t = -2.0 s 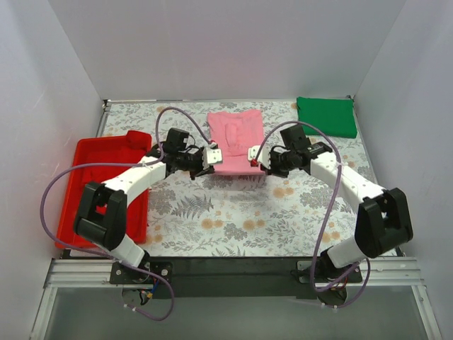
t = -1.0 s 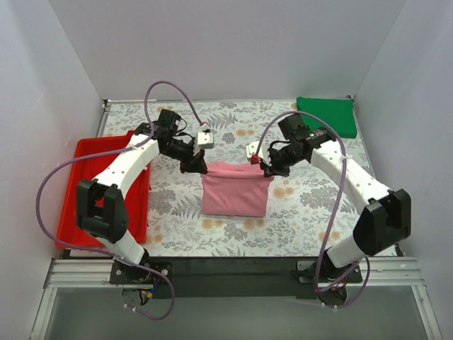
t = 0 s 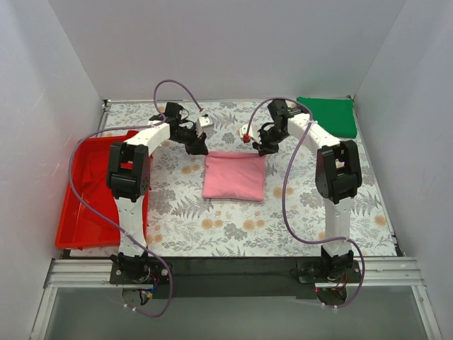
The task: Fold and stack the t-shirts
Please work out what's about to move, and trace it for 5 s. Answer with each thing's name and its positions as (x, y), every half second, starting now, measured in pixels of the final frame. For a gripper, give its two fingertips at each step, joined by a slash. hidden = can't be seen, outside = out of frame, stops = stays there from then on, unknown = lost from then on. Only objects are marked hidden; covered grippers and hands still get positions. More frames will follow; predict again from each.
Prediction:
robot's left gripper: (207, 152)/(208, 154) (202, 143)/(207, 145) (223, 160)/(229, 157) (219, 160)/(223, 156) (227, 186)/(229, 184) (222, 189)/(225, 184) (244, 166)/(251, 173) (257, 188)/(260, 199) (261, 190)/(261, 192) (262, 184)/(262, 186) (265, 183)/(265, 184)
robot's right gripper: (260, 155)/(260, 154) (266, 139)/(268, 135) (248, 159)/(251, 159) (254, 153)/(256, 153) (236, 188)/(237, 188) (252, 192)/(253, 193) (272, 169)/(280, 170) (283, 171)/(292, 177) (281, 177)/(291, 183) (273, 175)/(281, 185) (260, 171)/(265, 180)

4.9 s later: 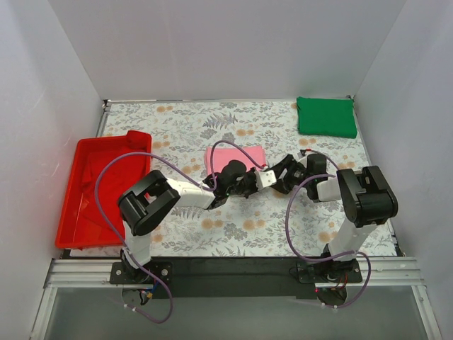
pink t-shirt: (236, 170) (237, 172) (237, 170) (268, 140) (288, 116) (293, 112) (298, 103) (299, 100) (309, 100) (316, 106) (321, 111)
robot's left gripper: (265, 183)/(265, 184) (266, 183)/(266, 184) (261, 178)/(264, 186) (233, 170)/(244, 185) (222, 191)/(235, 204) (221, 195)/(233, 207) (221, 194)/(233, 207) (220, 195)/(233, 209) (221, 196)/(233, 210) (222, 195)/(235, 210) (224, 193)/(237, 208)
robot's right gripper: (262, 173)/(268, 182) (255, 162)/(259, 169) (254, 163)/(254, 163) (279, 124)/(279, 124) (296, 99)/(296, 99) (300, 95)/(300, 95) (304, 85)/(304, 85) (304, 83)/(304, 83) (314, 82)/(314, 82) (327, 89)/(327, 89) (338, 94)/(339, 94)

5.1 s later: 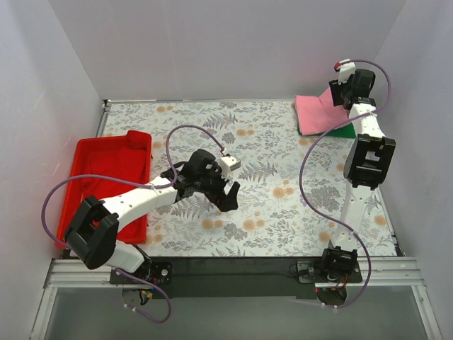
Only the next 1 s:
robot's left gripper: (225, 193)/(238, 207) (221, 182)/(236, 192) (210, 154)/(230, 162)
robot's right gripper: (335, 97)/(347, 92) (342, 89)/(365, 82) (332, 106)/(355, 96)

